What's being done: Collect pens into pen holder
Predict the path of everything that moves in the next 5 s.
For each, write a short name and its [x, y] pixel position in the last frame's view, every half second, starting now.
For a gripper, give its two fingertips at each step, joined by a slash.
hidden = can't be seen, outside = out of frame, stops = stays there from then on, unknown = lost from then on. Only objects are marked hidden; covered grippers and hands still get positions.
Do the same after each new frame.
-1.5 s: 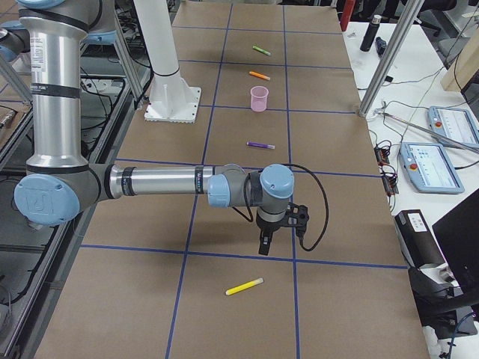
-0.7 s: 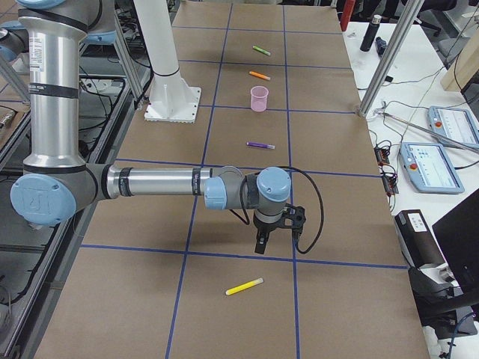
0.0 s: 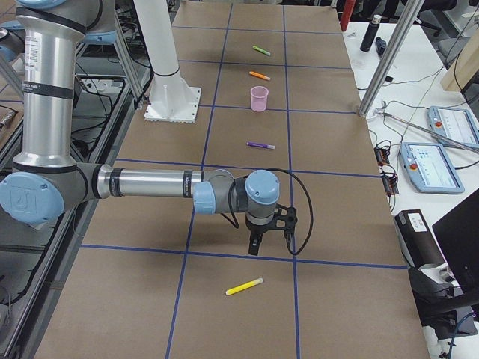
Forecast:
robot's right gripper: [260, 224]/[255, 249] [254, 228]/[252, 254] [252, 244]/[253, 270] [253, 258]/[257, 284] [245, 267]/[249, 292] [247, 268]/[251, 290] [248, 271]/[254, 291] [248, 275]/[252, 290] [247, 276]/[251, 290] [246, 277]/[250, 291] [248, 281]/[250, 289]

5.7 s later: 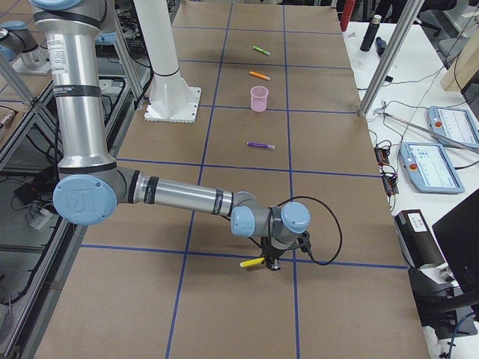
yellow pen: [258, 261] [268, 207] [278, 153] [284, 105] [274, 81] [272, 82] [270, 82] hidden hidden hidden hidden
robot's left gripper: outside/[261, 3] outside/[261, 4] [262, 10]/[259, 13] [266, 20]/[260, 23] [267, 22]/[261, 25] [268, 22]/[262, 25] [268, 22]/[262, 25] [267, 22]/[261, 25] [272, 23]/[266, 28] [268, 36]/[261, 42] [265, 46]/[258, 51]
robot's right gripper: [266, 251]/[267, 255] [289, 200]/[289, 204] [293, 143]/[293, 146] [287, 101]/[286, 104] [278, 80]/[277, 83] [274, 80]/[274, 83] [271, 83]/[270, 85] [266, 87]/[266, 89] [265, 77]/[264, 90] [270, 88]/[269, 105] [271, 109]/[272, 125]

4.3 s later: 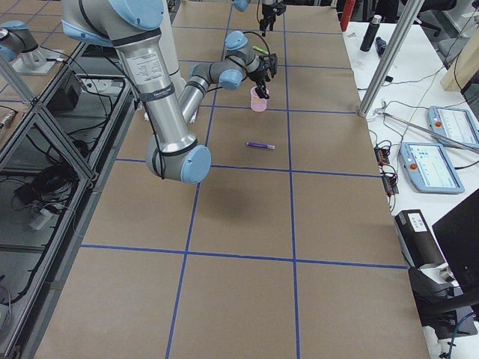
green pen: [261, 51] [261, 51] [261, 51] [261, 51] [261, 51] [261, 51] [262, 49] [263, 44] [263, 51] [263, 62] [264, 70]
robot's left gripper: [271, 31]/[264, 36] [265, 44]/[258, 49] [265, 46]/[257, 51] [266, 47]/[257, 52] [268, 50]/[261, 56] [266, 53]/[263, 55] [267, 51]/[265, 52] [269, 44]/[267, 45] [265, 54]/[263, 55] [266, 63]/[264, 65] [269, 67]/[267, 69]
robot's right gripper: [268, 82]/[267, 97] [271, 104]/[272, 120] [270, 114]/[271, 130] [271, 117]/[272, 134] [271, 118]/[272, 135] [272, 119]/[273, 135] [272, 119]/[273, 135] [273, 123]/[274, 140] [275, 133]/[276, 149] [277, 140]/[279, 157] [278, 141]/[279, 158]

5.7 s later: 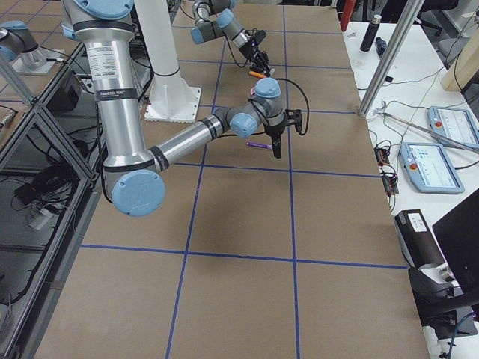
purple pen: [260, 145] [260, 145] [260, 145] [260, 145] [260, 145] [260, 144] [260, 143] [260, 142] [271, 106] [271, 86] [268, 84]
robot's left gripper: [271, 75]/[269, 76] [270, 80]/[267, 83] [271, 63]/[263, 72] [281, 49]/[276, 58] [288, 45]/[283, 54] [288, 45]/[283, 54] [288, 45]/[283, 54] [287, 43]/[282, 52] [284, 39]/[277, 49] stops
robot's right gripper: [278, 140]/[279, 157] [278, 142]/[279, 159] [276, 143]/[276, 160] [267, 137]/[266, 152] [269, 136]/[267, 150] [267, 141]/[265, 150] [264, 143]/[263, 146] [268, 131]/[267, 133] [278, 106]/[277, 109] [279, 82]/[278, 85] [269, 82]/[268, 85]

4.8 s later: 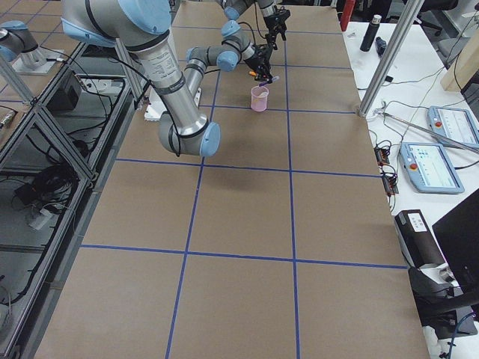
purple pen: [269, 82] [266, 86] [263, 91] [260, 97] hidden hidden hidden hidden hidden hidden hidden
robot's left gripper: [284, 41]/[276, 50] [285, 42]/[276, 50] [282, 43]/[274, 51] [276, 46]/[267, 54] [267, 56]/[260, 63] [266, 66]/[259, 72] [265, 70]/[258, 76] [265, 75]/[259, 80] [263, 77]/[262, 79] [266, 72]/[264, 73] [269, 68]/[268, 69]
robot's right gripper: [273, 80]/[272, 83] [268, 84]/[268, 86] [268, 81]/[266, 87] [267, 78]/[264, 90] [275, 93]/[271, 107] [280, 118]/[277, 133] [279, 127]/[277, 142] stops

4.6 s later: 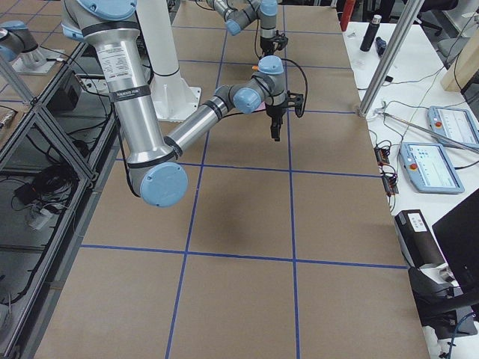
orange pen: [263, 69] hidden hidden hidden hidden hidden hidden [263, 93] stops
robot's left gripper: [267, 69]/[266, 70] [269, 69]/[267, 70] [268, 77]/[267, 79] [269, 80]/[268, 82] [268, 81]/[267, 83] [270, 74]/[265, 82] [281, 52]/[277, 59] [286, 22]/[281, 29] [287, 2]/[281, 8] outside/[280, 4] outside/[282, 3]
robot's right gripper: [280, 125]/[277, 141] [280, 125]/[278, 141] [281, 128]/[278, 143] [282, 129]/[279, 144] [282, 129]/[280, 144] [283, 129]/[281, 145] [288, 140]/[288, 157] [294, 164]/[295, 185] [288, 205]/[292, 231] [285, 220]/[290, 248] [284, 220]/[286, 248]

